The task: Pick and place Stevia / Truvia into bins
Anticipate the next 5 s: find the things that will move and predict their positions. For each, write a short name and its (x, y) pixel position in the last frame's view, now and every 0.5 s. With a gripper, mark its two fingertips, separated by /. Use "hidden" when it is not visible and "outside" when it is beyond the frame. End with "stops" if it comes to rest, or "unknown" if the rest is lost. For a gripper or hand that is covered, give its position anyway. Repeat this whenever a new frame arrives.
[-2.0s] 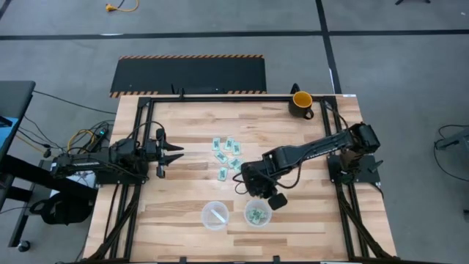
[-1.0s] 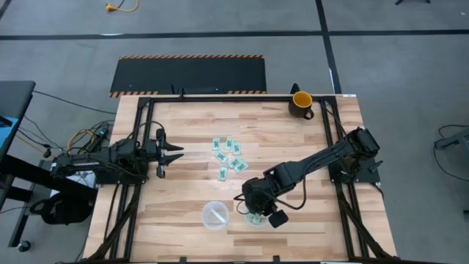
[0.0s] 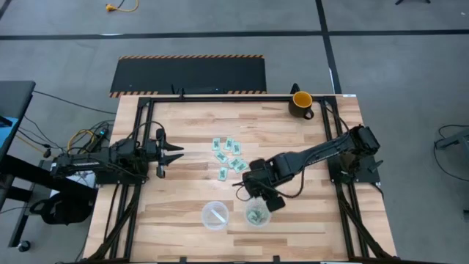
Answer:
robot's right gripper: (262, 194)/(258, 187) (251, 170)/(248, 163) (243, 167)/(240, 161) (241, 167)/(237, 161) (242, 171)/(239, 165) (241, 170)/(238, 165) (241, 171)/(238, 166) (240, 170)/(239, 168) (239, 167)/(239, 166) (241, 164)/(241, 164) (246, 150)/(246, 150)

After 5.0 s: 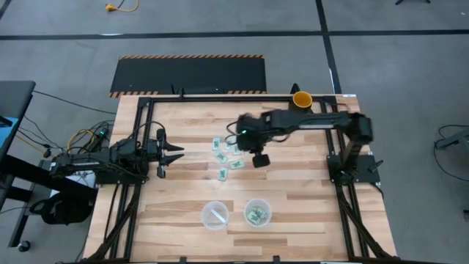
green sweetener packet: hidden (257, 175) (261, 208) (258, 212) stops
robot's right gripper: (246, 150)/(246, 150) (256, 174)/(256, 174) (262, 205)/(262, 205) (257, 211)/(256, 209) (260, 215)/(256, 210) (266, 195)/(263, 189) (303, 172)/(300, 166) (312, 164)/(310, 158) (303, 169)/(300, 163) (297, 168)/(295, 162) (297, 167)/(295, 161)

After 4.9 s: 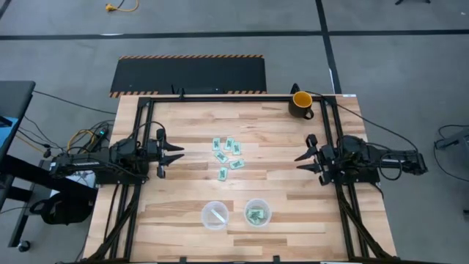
robot's left gripper: (184, 149)/(184, 154) (184, 149)/(184, 154) (184, 149)/(184, 154) (182, 142)/(183, 146) (172, 134)/(172, 139) (194, 121)/(196, 126) (206, 125)/(205, 129) (212, 122)/(211, 126) (213, 129)/(211, 133) (217, 134)/(215, 139) (220, 135)/(216, 143)

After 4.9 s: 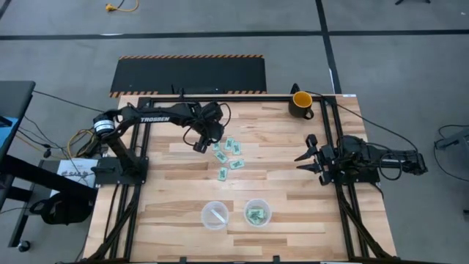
green sweetener packet: (216, 144) hidden hidden hidden hidden hidden (210, 149) (211, 170) (212, 193) (212, 208) (214, 213)
robot's left gripper: (219, 135)/(216, 142) (220, 139)/(217, 146) (218, 141)/(214, 148) (217, 143)/(214, 150) (216, 146)/(215, 148) (214, 145)/(214, 145) (212, 145)/(212, 145) (207, 179)/(207, 179) (211, 196)/(211, 196) (212, 210)/(212, 210) (213, 216)/(213, 216)

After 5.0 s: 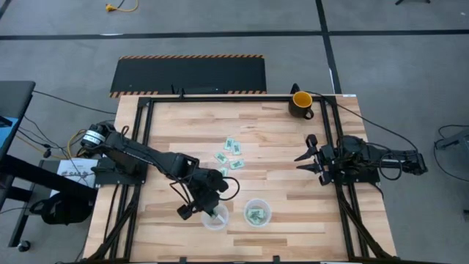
robot's left gripper: (213, 216)/(213, 216) (214, 216)/(213, 217) (217, 213)/(213, 216) (224, 180)/(221, 183) (224, 157)/(221, 160) (224, 158)/(221, 160) (224, 155)/(221, 158) (225, 152)/(221, 157) (225, 154)/(221, 160) (225, 154)/(221, 160) (225, 158)/(221, 164)

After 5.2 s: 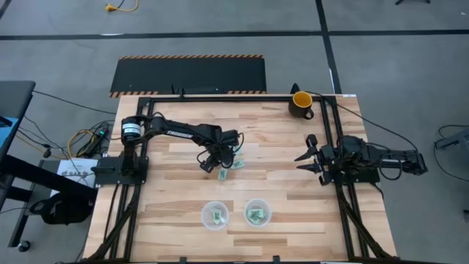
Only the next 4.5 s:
green sweetener packet: hidden hidden hidden (210, 179) (213, 199) hidden hidden (215, 217) stops
robot's left gripper: (225, 158)/(221, 164) (223, 160)/(222, 162) (220, 155)/(220, 155) (214, 173)/(214, 174) (213, 199)/(212, 200) (213, 212)/(212, 213) (215, 214)/(214, 215) (218, 207)/(213, 213) (229, 166)/(225, 172) (232, 135)/(230, 141)

